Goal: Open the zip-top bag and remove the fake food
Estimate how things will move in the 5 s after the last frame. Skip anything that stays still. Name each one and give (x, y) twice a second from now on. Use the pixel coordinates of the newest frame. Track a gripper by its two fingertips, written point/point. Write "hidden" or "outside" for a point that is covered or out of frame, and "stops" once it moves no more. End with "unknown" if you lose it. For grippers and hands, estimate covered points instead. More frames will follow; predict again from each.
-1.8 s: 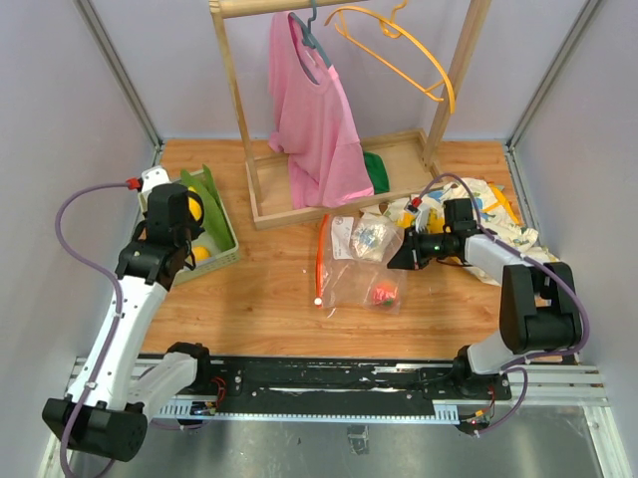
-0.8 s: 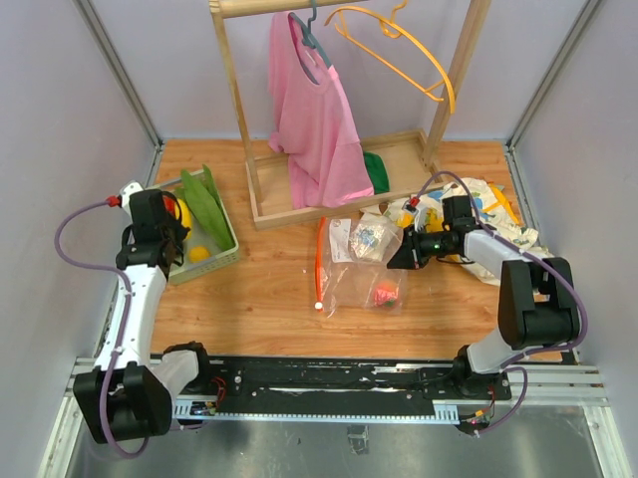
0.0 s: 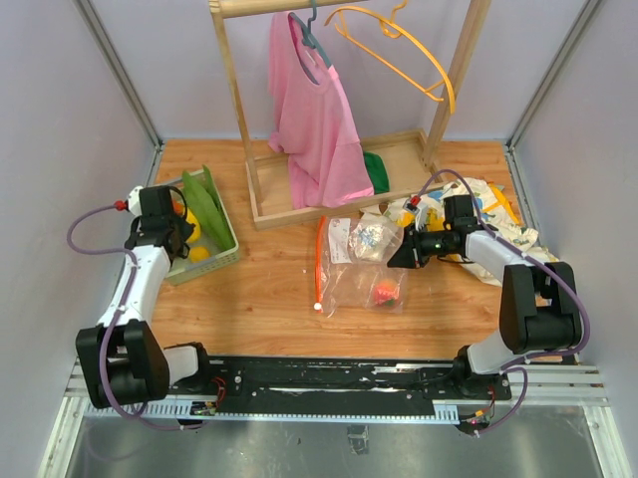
clear zip-top bag with orange zipper: (360, 265) (360, 265) (360, 265) (360, 265) (360, 265) (360, 265) (361, 266) (365, 266) (370, 267) stops
fake peach: (386, 292) (386, 292) (387, 292) (387, 292) (387, 292) (387, 292) (387, 292) (391, 290) (397, 287) (400, 288) (402, 289)
robot's left gripper: (182, 232)/(184, 230) (181, 239)/(199, 216) (178, 219)/(200, 197) (245, 234)/(260, 225) (269, 267)/(276, 264) (302, 270)/(307, 269) (332, 271)/(337, 271) (351, 274)/(356, 273) (351, 277)/(356, 276) (351, 281)/(356, 280) (353, 284)/(358, 284)
robot's right gripper: (388, 263)/(389, 263) (388, 263)/(389, 263) (388, 262)/(389, 262) (388, 263)/(388, 262) (388, 263)/(389, 263) (388, 263)/(389, 263) (387, 265)/(388, 264) (388, 267)/(391, 263) (410, 270)/(417, 247) (413, 293)/(405, 256) (420, 313)/(408, 283)

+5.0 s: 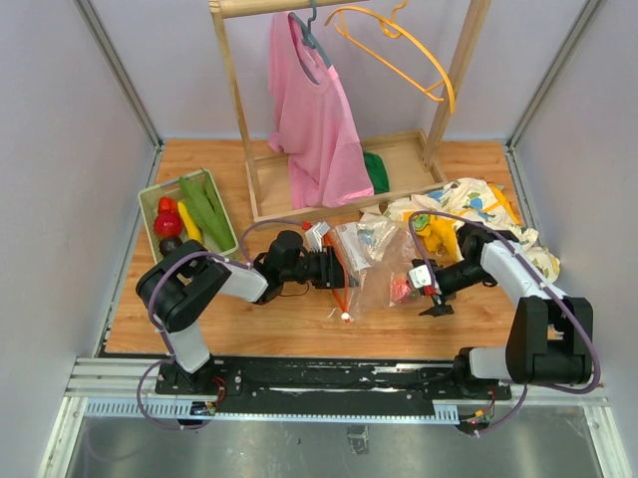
clear zip-top bag with orange zipper: (373, 267) (374, 266) (377, 266) (379, 269) (376, 272) (370, 274) (367, 278) (364, 281) (358, 285) (352, 287) (352, 288)
fake peach: (402, 289) (405, 289) (404, 290) (395, 293) (388, 294) (381, 296) (377, 297) (375, 297) (371, 298) (361, 298) (342, 291)
robot's left gripper: (353, 283)/(358, 283) (355, 284)/(360, 284) (363, 282)/(368, 283) (369, 287)/(379, 289) (361, 280)/(372, 286) (368, 279)/(373, 294) (369, 286)/(374, 310) (369, 282)/(377, 313) (370, 293)/(375, 308) (355, 292)/(363, 309) (337, 296)/(347, 307)
robot's right gripper: (420, 314)/(408, 283) (421, 298)/(412, 267) (418, 296)/(411, 276) (405, 291)/(403, 286) (402, 290)/(402, 288) (395, 292)/(394, 290) (389, 292)/(389, 291) (386, 294)/(385, 292) (385, 292)/(385, 291) stops

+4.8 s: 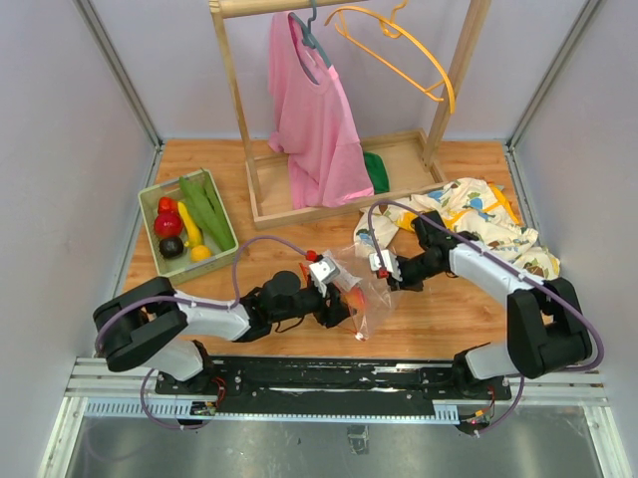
clear zip-top bag with orange zipper: (351, 289) (354, 287) (357, 286) (360, 285) (360, 285) (360, 285) (359, 283) (359, 276) (359, 291) stops
fake peach: (352, 299) (323, 275) (293, 251) (260, 230) (211, 226) (208, 244) (208, 246) (208, 246) hidden (208, 246) (208, 246)
robot's left gripper: (346, 295)/(356, 309) (325, 296)/(335, 302) (304, 280)/(317, 279) (245, 229)/(262, 224) (199, 230)/(215, 220) (176, 241)/(206, 223) (192, 219)/(221, 204) (232, 222)/(246, 210) (249, 225)/(264, 214) (219, 177)/(243, 171) (180, 139)/(211, 134)
robot's right gripper: (388, 289)/(388, 288) (393, 285)/(393, 284) (396, 283)/(395, 282) (397, 283)/(397, 282) (397, 283)/(397, 282) (397, 283)/(397, 282) (396, 284)/(396, 283) (395, 282)/(395, 279) (400, 283)/(401, 258) (432, 233)/(448, 195) (458, 177)/(495, 147)

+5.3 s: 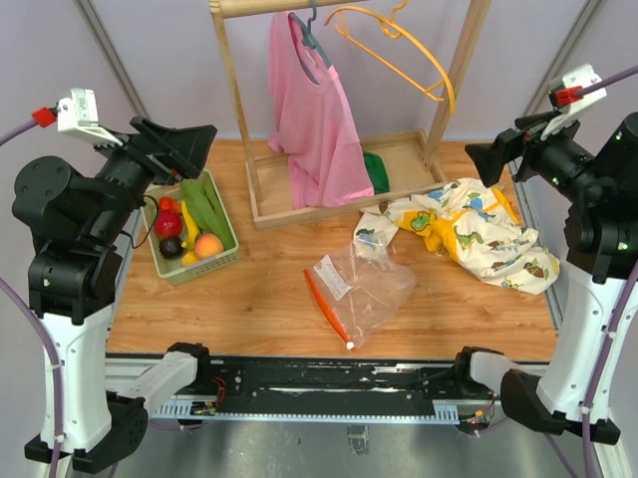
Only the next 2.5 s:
robot's left gripper: (179, 130)/(212, 125) (180, 140)/(213, 137) (183, 144)/(214, 142) (186, 147)/(218, 144) (189, 148)/(220, 146) (193, 149)/(223, 147)
robot's right gripper: (468, 144)/(515, 120) (481, 134)/(532, 123) (478, 141)/(528, 132) (478, 147)/(528, 139) stops

